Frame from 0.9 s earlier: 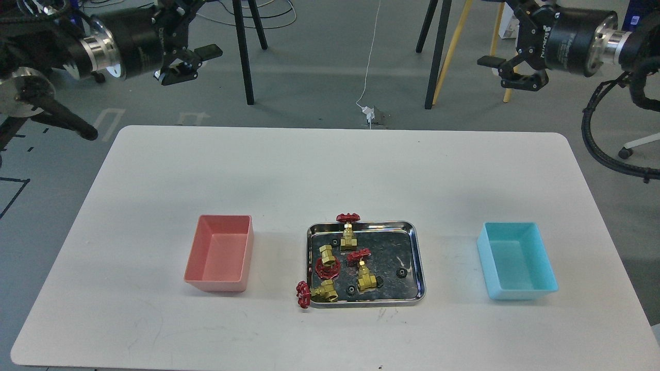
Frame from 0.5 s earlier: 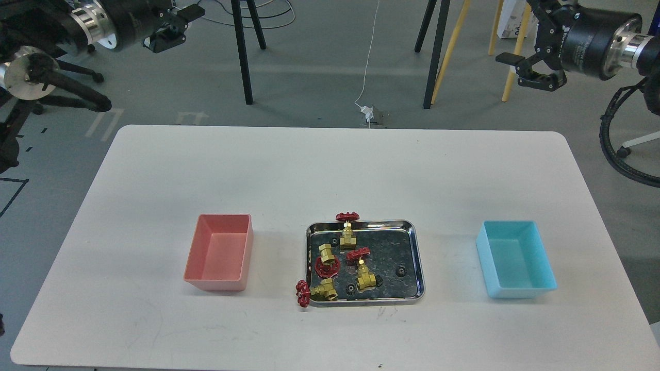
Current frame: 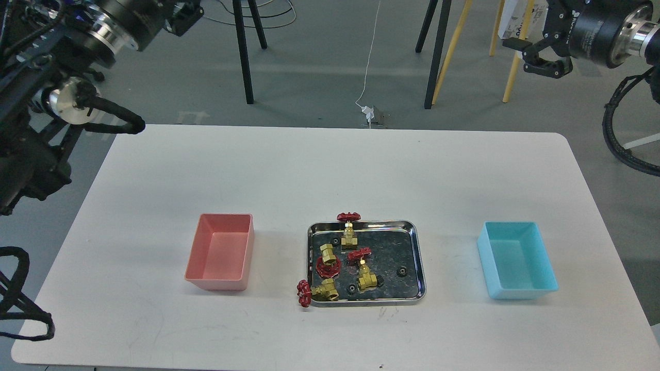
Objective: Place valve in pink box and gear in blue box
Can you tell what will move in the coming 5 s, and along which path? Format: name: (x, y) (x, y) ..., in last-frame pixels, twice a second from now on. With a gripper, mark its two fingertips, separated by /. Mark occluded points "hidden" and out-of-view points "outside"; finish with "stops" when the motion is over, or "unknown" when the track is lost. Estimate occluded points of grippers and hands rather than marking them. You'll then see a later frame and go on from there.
brass valve with red handwheel: (327, 263) (327, 263) (327, 263) (327, 263) (327, 262) (327, 259) (244, 218) (221, 217) (220, 242) stops
robot's left gripper: outside (334, 165)/(306, 153) (352, 236)/(324, 206) (342, 261)/(316, 233) (340, 263)/(323, 244) (334, 255)/(329, 250) (245, 199)/(240, 195) (225, 213)/(214, 207) (215, 214)/(183, 206) (124, 29)/(114, 61) outside
robot's right gripper: outside/(504, 38) outside/(528, 26) outside/(538, 12) outside/(535, 15) outside/(531, 14) outside/(533, 13) outside/(529, 17) outside/(520, 29) (460, 16)/(476, 59) (350, 161)/(387, 151) (378, 267)/(404, 237)

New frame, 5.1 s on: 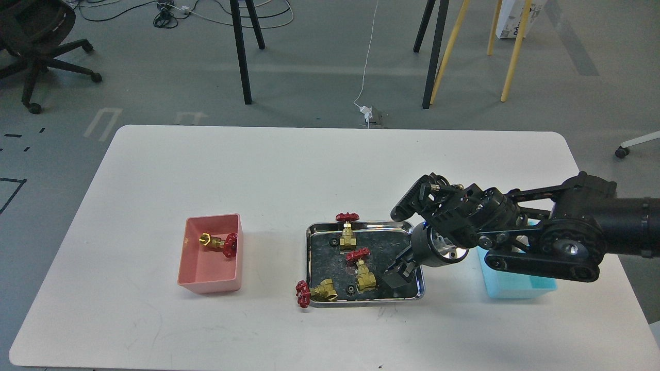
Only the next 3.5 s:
small black gear: hidden hidden hidden hidden (384, 222) (508, 230) (523, 270) (529, 286)
robot's right gripper: (383, 273)/(408, 242) (390, 287)/(408, 257) (394, 274)/(404, 260) (399, 274)/(402, 269) (387, 206)/(389, 204) (509, 223)/(513, 221) (492, 257)/(529, 246) (503, 4)/(524, 41)

